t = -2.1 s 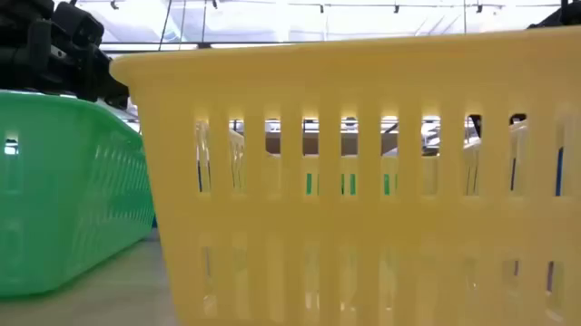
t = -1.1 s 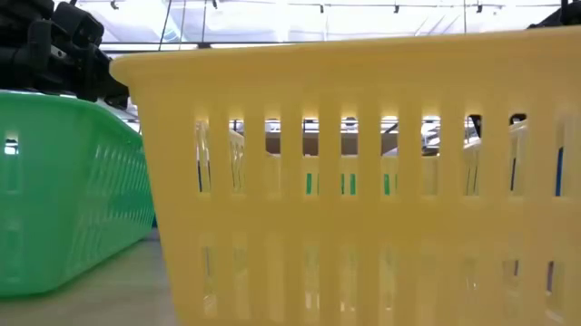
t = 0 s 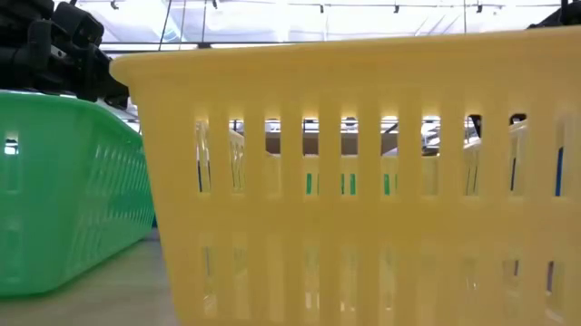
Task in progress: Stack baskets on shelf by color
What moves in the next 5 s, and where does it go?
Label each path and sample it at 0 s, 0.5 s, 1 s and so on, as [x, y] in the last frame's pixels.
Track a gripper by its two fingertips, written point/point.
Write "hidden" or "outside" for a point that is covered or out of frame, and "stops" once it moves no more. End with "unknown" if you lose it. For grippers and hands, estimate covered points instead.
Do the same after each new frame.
robot's left gripper: [158, 83]/[157, 81] [158, 83]/[157, 81] [158, 81]/[157, 80] [159, 57]/[156, 52] [160, 34]/[153, 22] [169, 28]/[162, 15] [132, 96]/[116, 84] [56, 128]/[7, 110] [45, 165]/outside [64, 174]/[49, 175] [107, 94]/[107, 94]
robot's right gripper: [461, 108]/[460, 108] [461, 107]/[460, 108] [461, 108]/[460, 108] [449, 79]/[448, 80] [449, 44]/[448, 45] [446, 23]/[442, 30] [435, 62]/[426, 79] [436, 67]/[424, 89] [442, 77]/[427, 102] [449, 92]/[432, 117] [446, 95]/[430, 117]

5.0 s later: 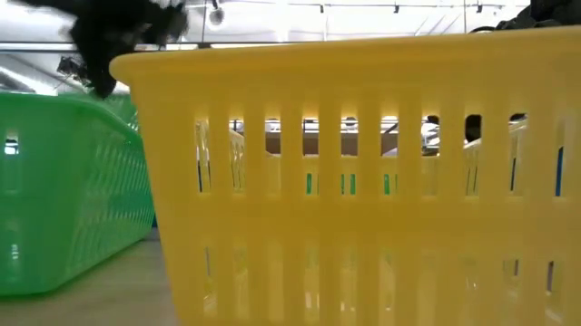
green plastic basket: [111, 120] [194, 53] [226, 74] [233, 116] [233, 118] [233, 118] [233, 118] hidden hidden hidden [233, 118]
blue plastic basket: [158, 200] [158, 200] [158, 200] [158, 200] [158, 200] [158, 200] [158, 200] [201, 176] [245, 152] [271, 138] hidden
robot's left gripper: [107, 94]/[107, 94] [193, 30]/[193, 30] [228, 67]/[228, 67] [230, 107]/[230, 107] [235, 94]/[233, 97] [220, 60]/[217, 56] [168, 118]/[156, 113] [165, 161]/[151, 157] [192, 183]/[191, 183] [304, 56]/[304, 56] [298, 80]/[298, 80]

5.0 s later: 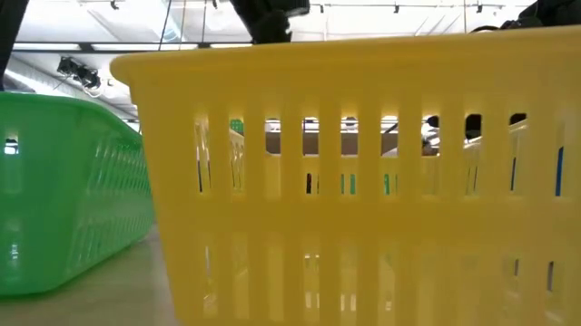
blue plastic basket: hidden [296, 101] [296, 118] stops
yellow plastic basket: [367, 183] [367, 183] [367, 183] [367, 183] [367, 183] [367, 183] [367, 183] [367, 183] [367, 183] [358, 167] [336, 129]
robot's left gripper: [298, 80]/[298, 80] [303, 96]/[303, 96] [303, 120]/[303, 120] [304, 109]/[305, 110] [298, 111]/[299, 111] [298, 109]/[298, 110] [304, 97]/[305, 98] [279, 66]/[278, 63] [303, 11]/outside [287, 120]/[282, 112] [296, 150]/[291, 142]
robot's right gripper: [446, 104]/[430, 121] [441, 110]/[428, 123] [439, 112]/[426, 125] [439, 112]/[426, 124] [439, 112]/[426, 124] [439, 112]/[426, 124] [439, 112]/[426, 124] [439, 112]/[426, 124] [439, 112]/[426, 125] [440, 111]/[427, 125] [441, 116]/[428, 129]

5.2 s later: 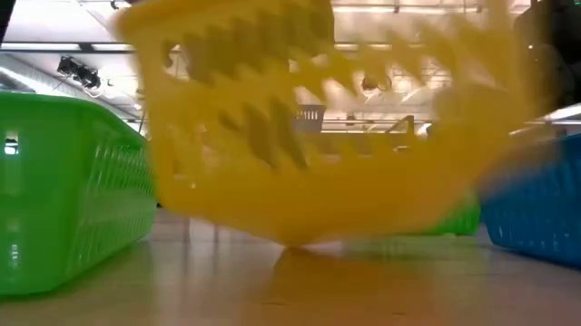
yellow plastic basket: [327, 113] [257, 189] [247, 196] [246, 196] [246, 196] [249, 191] [266, 168] [343, 83] [369, 63] [375, 79] [370, 101]
robot's left gripper: [300, 182]/[296, 177] [254, 210]/[253, 211] [253, 197]/[254, 199] [294, 100]/[293, 98] [258, 108]/[250, 98] [251, 191]/[241, 193] [266, 173]/[266, 173] [359, 69]/[359, 69] [383, 65]/[383, 65] [379, 89]/[379, 89] [378, 106]/[378, 106]
robot's right gripper: [441, 116]/[428, 130] [442, 119]/[429, 132] [442, 119]/[429, 132] [445, 128]/[432, 140] [445, 127]/[432, 139] [445, 129]/[432, 140] [449, 136]/[435, 147] [448, 135]/[436, 147] [447, 133]/[437, 150] [446, 132]/[439, 153] [452, 143]/[443, 161]

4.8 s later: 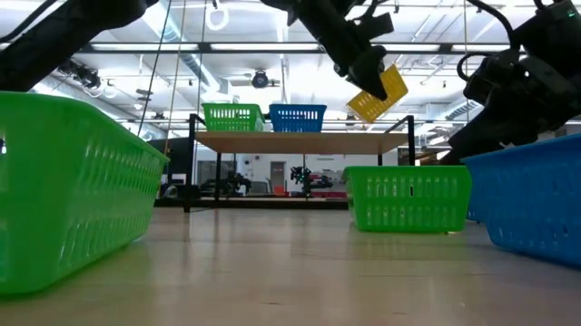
yellow plastic basket: [378, 94] [359, 110] [361, 118] stops
green plastic basket: [408, 198] [408, 198] [408, 198] [408, 198] [408, 198] [408, 198] [408, 198] [405, 198] [399, 198] [394, 198] [389, 197]
robot's left gripper: [384, 99]/[384, 99] [369, 111]/[370, 111] [371, 107]/[373, 109] [372, 106]/[375, 107] [379, 73]/[382, 73] [376, 83]/[377, 79] [368, 156]/[367, 153] [397, 168]/[400, 163] [395, 191]/[398, 193] [386, 155]/[380, 162] [366, 190]/[355, 197]

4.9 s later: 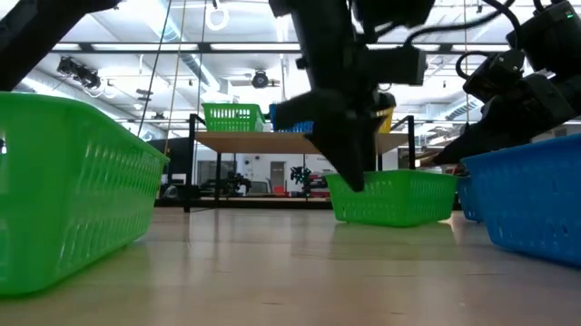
green plastic basket: [391, 197] [381, 194] [351, 127] [301, 53] [274, 54] [251, 76] [218, 87] [231, 85] [232, 94] [232, 106] [235, 114]
robot's left gripper: [369, 182]/[358, 188] [357, 197]/[357, 197] [337, 126]/[337, 126] [294, 57]/[294, 57] [268, 55]/[268, 55] [249, 72]/[249, 72] [212, 84]/[212, 84] [227, 84]/[226, 84] [229, 99]/[229, 99] [229, 98]/[228, 98] [239, 83]/[238, 83]

